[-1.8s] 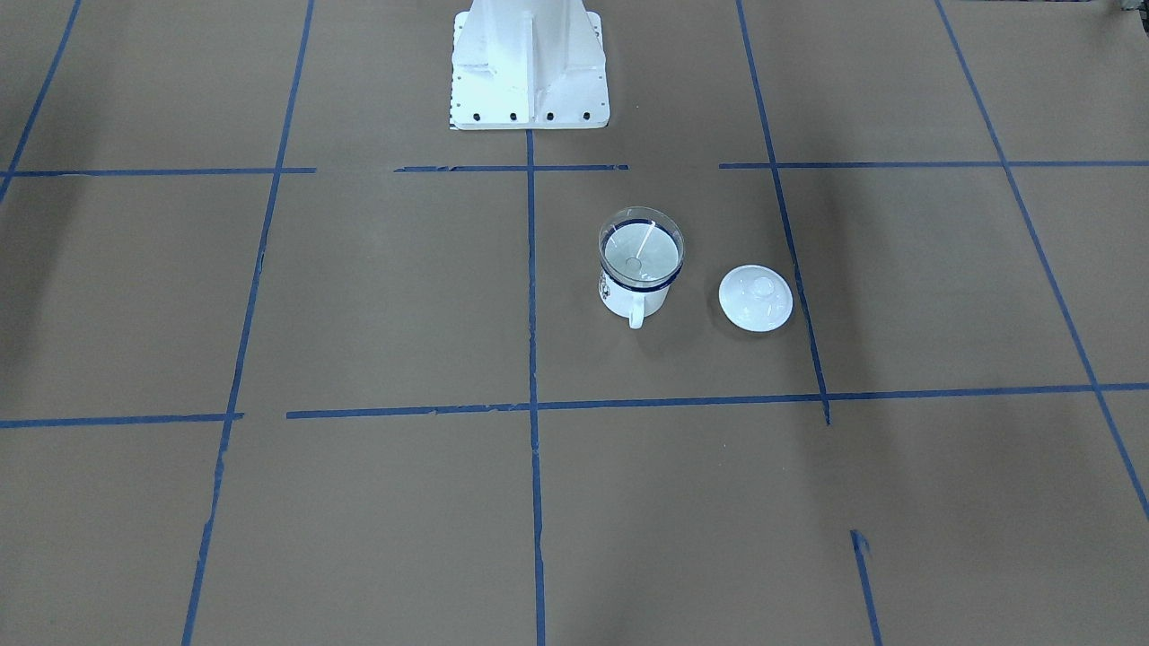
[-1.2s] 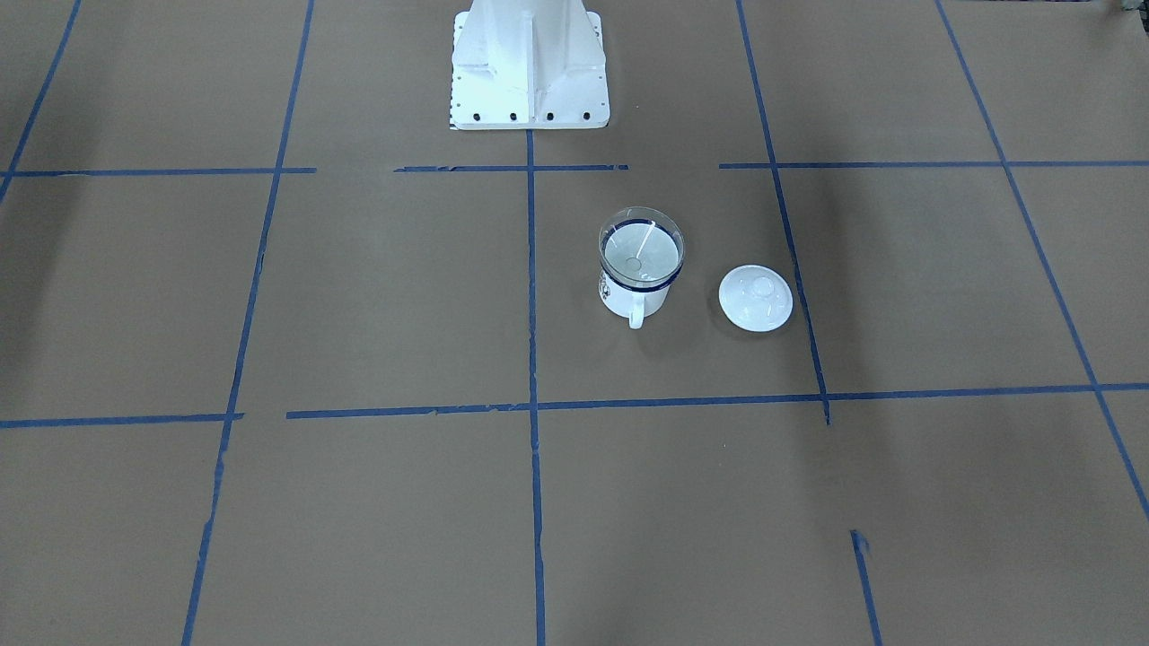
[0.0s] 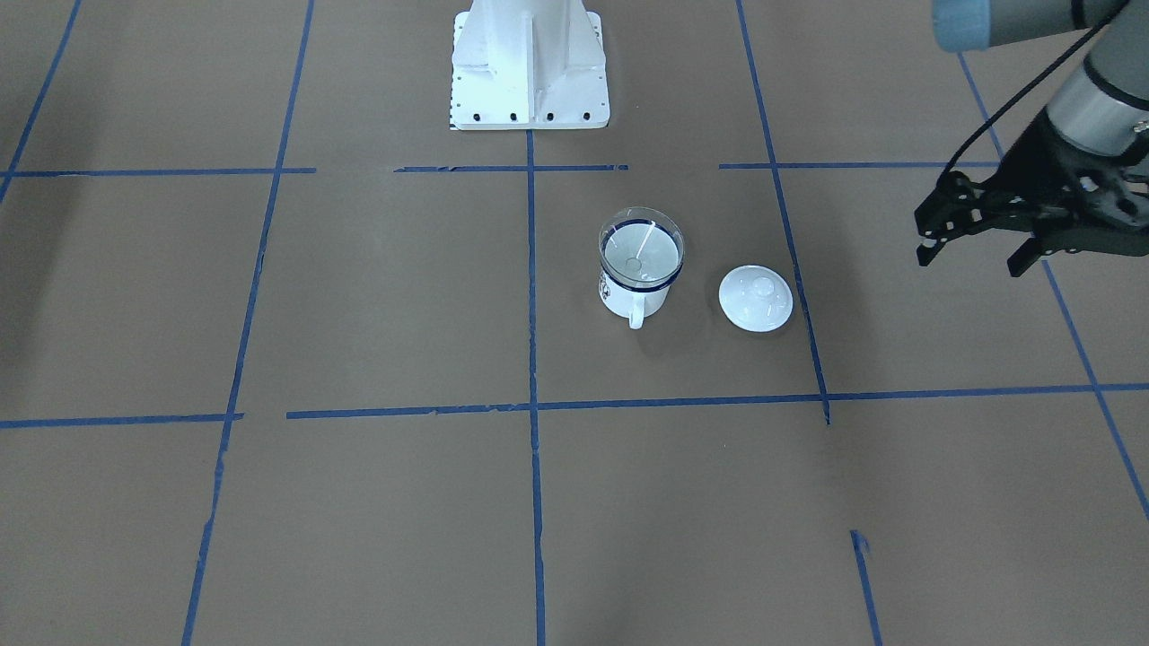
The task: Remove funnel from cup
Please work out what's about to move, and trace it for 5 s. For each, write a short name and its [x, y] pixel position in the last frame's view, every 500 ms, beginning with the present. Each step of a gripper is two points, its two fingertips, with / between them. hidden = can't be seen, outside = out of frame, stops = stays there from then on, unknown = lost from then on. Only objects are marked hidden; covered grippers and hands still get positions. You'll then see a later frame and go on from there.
clear plastic funnel: [641, 251] [641, 251] [641, 251] [641, 251] [641, 251] [642, 252] [642, 251] [643, 241] [674, 266] [706, 291] [733, 328]
robot's left gripper: [1008, 270]/[924, 260] [874, 256]/[793, 246] [733, 234]/[660, 230] [663, 234]/[600, 235] [629, 246]/[584, 248] [618, 255]/[592, 256] [605, 255]/[601, 255] [603, 237]/[598, 237] [613, 188]/[609, 188] [655, 218]/[650, 219] [698, 346]/[694, 347]

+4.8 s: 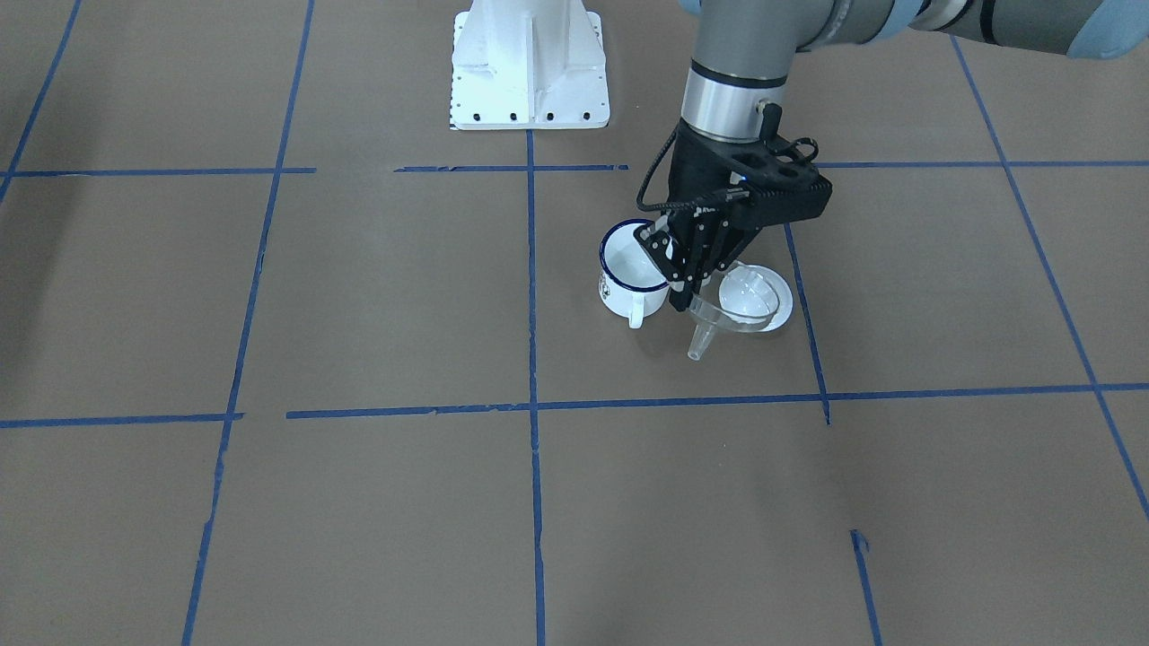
clear plastic funnel: [727, 309] [745, 370] [763, 431] [769, 462] [764, 463] stops
robot's left gripper: [684, 305]/[680, 306] [740, 418]/[737, 420] [762, 463]/[760, 465] [758, 469]/[757, 471] [754, 469]/[753, 471] [763, 456]/[749, 477] [771, 431]/[740, 456] [788, 355]/[743, 371] [789, 309]/[731, 318] [808, 296]/[747, 299] [810, 299]/[750, 302]

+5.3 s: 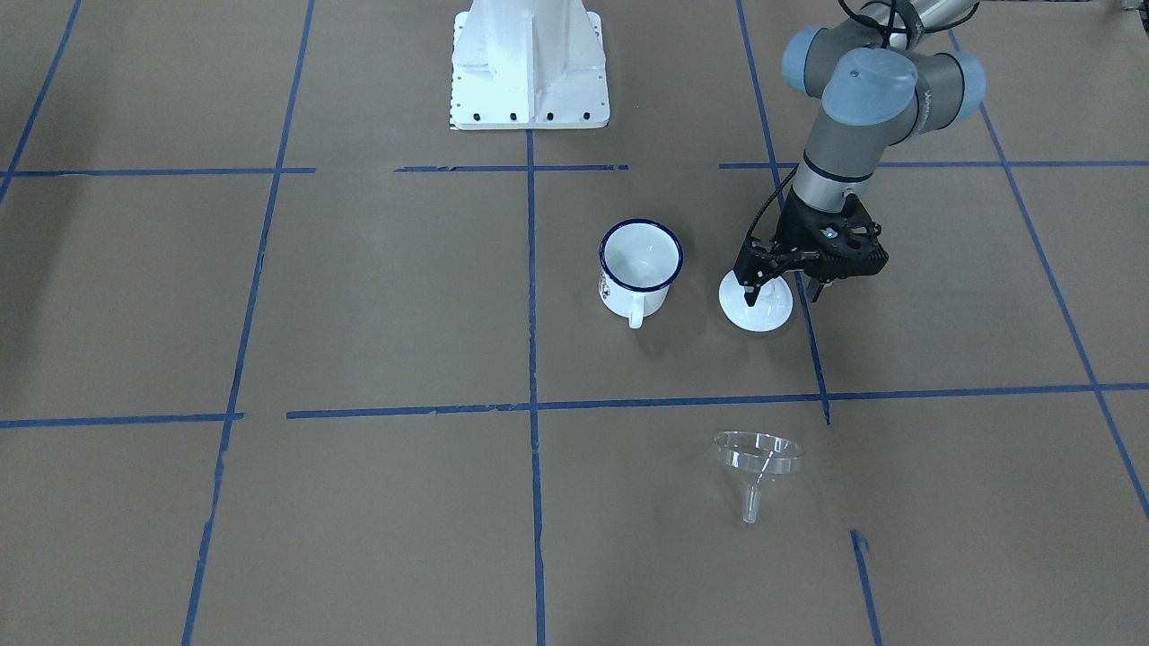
white round lid: [756, 298] [756, 298] [756, 298] [756, 298] [754, 298] [751, 298] [752, 298] [754, 271] [734, 252] [693, 252] [651, 253]
robot's left gripper: [809, 300]/[751, 304] [801, 302]/[751, 306] [783, 290]/[737, 292] [777, 288]/[739, 289] [774, 290]/[745, 291] [771, 289]/[744, 290] [771, 290]/[749, 291] [774, 271]/[751, 272] [759, 209]/[733, 211] [688, 214]/[662, 219] [660, 238]/[635, 244]

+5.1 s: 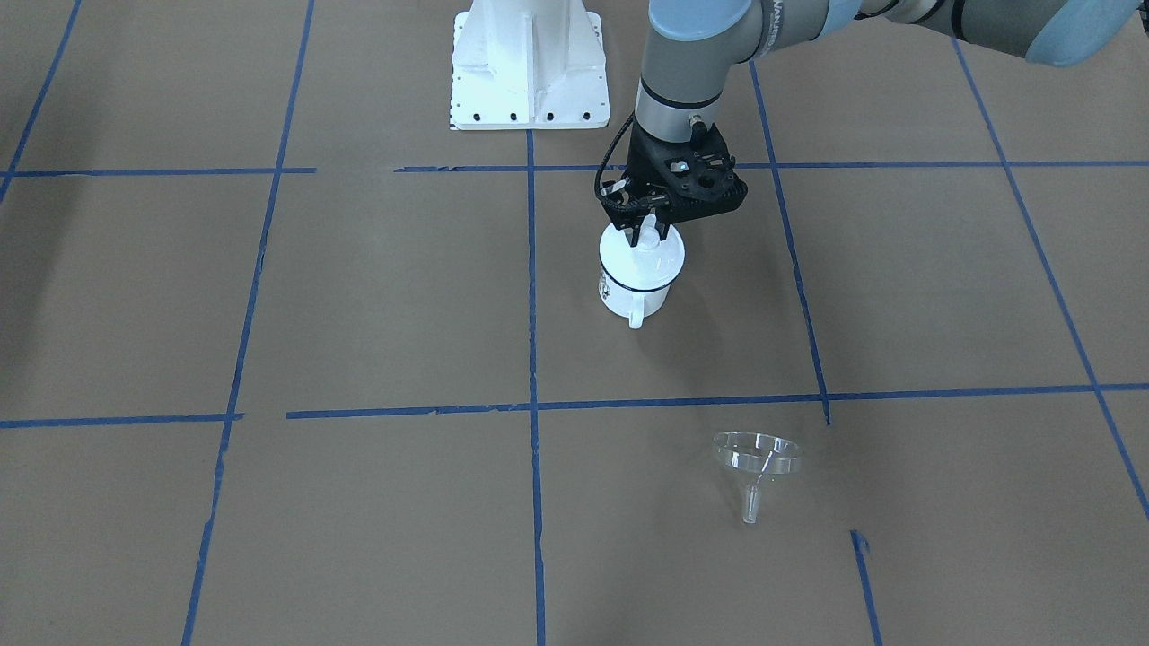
robot's left gripper: [659, 239]/[634, 244] [660, 236]/[636, 242] [662, 235]/[638, 241] [660, 237]/[635, 242] [659, 237]/[633, 242] [677, 230]/[619, 242] [680, 226]/[617, 238] [670, 206]/[604, 216] [644, 222]/[580, 232] [620, 248]/[556, 259] [615, 266]/[552, 278]

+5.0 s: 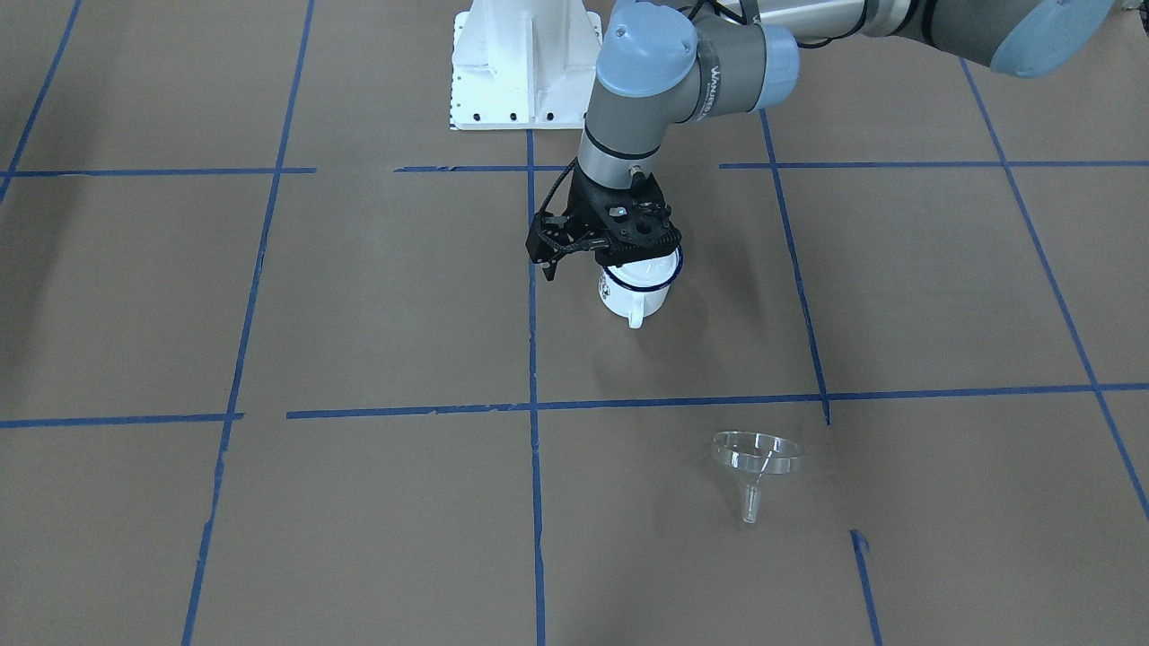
robot's left gripper: [615, 266]/[552, 278] [614, 266]/[552, 278] [610, 261]/[548, 272] [617, 241]/[552, 248] [709, 238]/[638, 238] [870, 276]/[790, 272] [1076, 303]/[996, 293] outside/[1143, 271] outside outside outside

